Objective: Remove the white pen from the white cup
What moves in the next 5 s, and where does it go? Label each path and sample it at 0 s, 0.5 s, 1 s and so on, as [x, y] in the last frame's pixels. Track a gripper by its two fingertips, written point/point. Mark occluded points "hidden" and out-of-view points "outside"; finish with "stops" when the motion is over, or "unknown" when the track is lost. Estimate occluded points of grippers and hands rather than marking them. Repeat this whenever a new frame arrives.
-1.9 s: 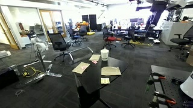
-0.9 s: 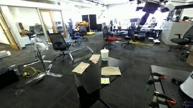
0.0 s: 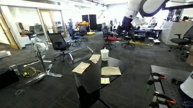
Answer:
gripper: [124, 35]/[117, 37] [119, 35]/[111, 36] [115, 37]/[106, 38] [113, 41]/[105, 42] [113, 42]/[105, 43] [113, 42]/[105, 43] [113, 43]/[105, 44] [110, 45]/[104, 46] [108, 47]/[104, 47] [107, 48]/[103, 48] [107, 50]/[104, 50]

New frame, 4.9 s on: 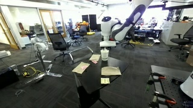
white pen: [104, 54] [104, 54] hidden hidden hidden hidden [103, 52] [102, 46] [101, 42] [101, 43] [103, 47]
gripper: [107, 49]/[104, 50] [106, 50]/[103, 51] [105, 51]/[102, 51] [105, 52]/[102, 52] [104, 52]/[102, 52] [104, 52]/[103, 52] [103, 49]/[102, 49] [102, 44]/[101, 44] [101, 37]/[100, 37] [100, 39]/[99, 39] [103, 45]/[102, 45]

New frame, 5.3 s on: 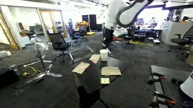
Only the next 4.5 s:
white pen: [108, 50] [112, 51] [116, 54] [118, 57] [118, 60] [117, 62] [116, 62] stops
gripper: [106, 47]/[105, 48] [111, 49]/[110, 50] [114, 53]/[114, 53] [116, 56]/[116, 57] [116, 60]/[116, 60] [115, 61]/[115, 62] [115, 61]/[115, 63] [113, 58]/[113, 63] [111, 52]/[110, 58] [111, 44]/[108, 50]

